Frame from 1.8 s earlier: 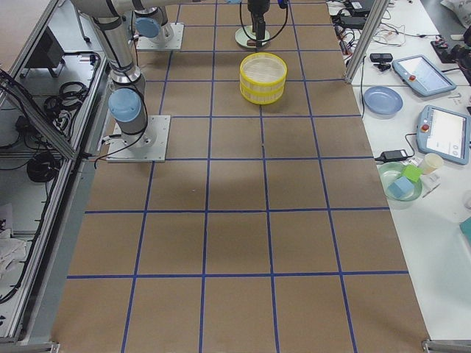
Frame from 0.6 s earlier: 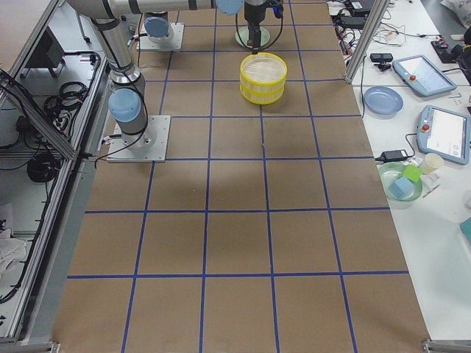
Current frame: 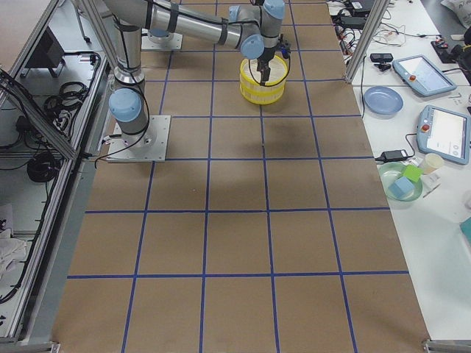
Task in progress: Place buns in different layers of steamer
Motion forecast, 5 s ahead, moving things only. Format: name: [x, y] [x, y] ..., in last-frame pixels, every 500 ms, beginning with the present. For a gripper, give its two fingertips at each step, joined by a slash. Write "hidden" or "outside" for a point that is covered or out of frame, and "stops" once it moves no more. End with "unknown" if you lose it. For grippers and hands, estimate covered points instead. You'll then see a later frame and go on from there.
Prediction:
yellow steamer top layer: [263, 73] [260, 74] [258, 74] [263, 69] [261, 84] [259, 101] [257, 117] [256, 120] [256, 116] [258, 96] [260, 77]
yellow steamer base layer: [262, 85] [259, 86] [257, 86] [253, 86] stops
right gripper (near arm): [263, 85]/[264, 80] [263, 87]/[265, 83] [264, 88]/[265, 85] [268, 81]/[268, 78] [269, 97]/[270, 94] [270, 115]/[271, 112] [271, 133]/[272, 130] [270, 136]/[271, 133] [268, 133]/[270, 130] [267, 112]/[268, 109] [265, 91]/[266, 88]
left gripper (far arm): [257, 32]/[257, 28] [258, 28]/[258, 25] [260, 25]/[260, 22] [259, 31]/[259, 27] [259, 35]/[259, 32] [258, 39]/[258, 36] [258, 43]/[258, 40] [257, 54]/[257, 51] [256, 64]/[256, 60] [256, 58]/[256, 54] [256, 52]/[256, 48]

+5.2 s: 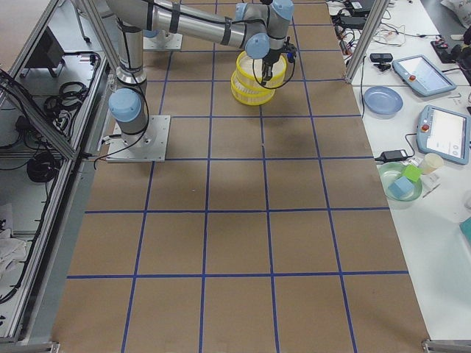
yellow steamer top layer: [261, 70] [259, 71] [256, 72] [254, 73] stops
right gripper (near arm): [265, 83]/[266, 80] [262, 84]/[263, 81] [260, 86]/[261, 83] [258, 86]/[260, 83] [261, 84]/[262, 80] [263, 82]/[265, 77] [265, 78]/[267, 72] [261, 62]/[262, 58] [257, 58]/[258, 53] [255, 66]/[256, 62] [255, 61]/[255, 57]
left gripper (far arm): [256, 50]/[256, 46] [257, 46]/[257, 42] [258, 42]/[258, 38] [259, 39]/[259, 35] [256, 41]/[256, 37] [254, 42]/[254, 39] [252, 45]/[252, 41] [252, 53]/[252, 49] [251, 59]/[251, 54] [250, 62]/[250, 57] [251, 52]/[251, 48]

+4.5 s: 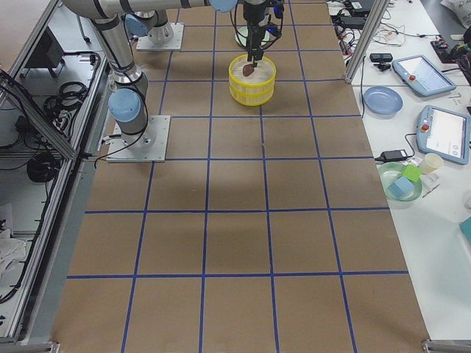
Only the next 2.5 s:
right gripper (near arm): [255, 66]/[256, 62] [255, 61]/[255, 57] [254, 56]/[255, 52] [253, 51]/[254, 48] stops
left gripper (far arm): [249, 63]/[249, 57] [251, 53]/[251, 48] [252, 43]/[252, 39] [252, 35]/[252, 32] stops

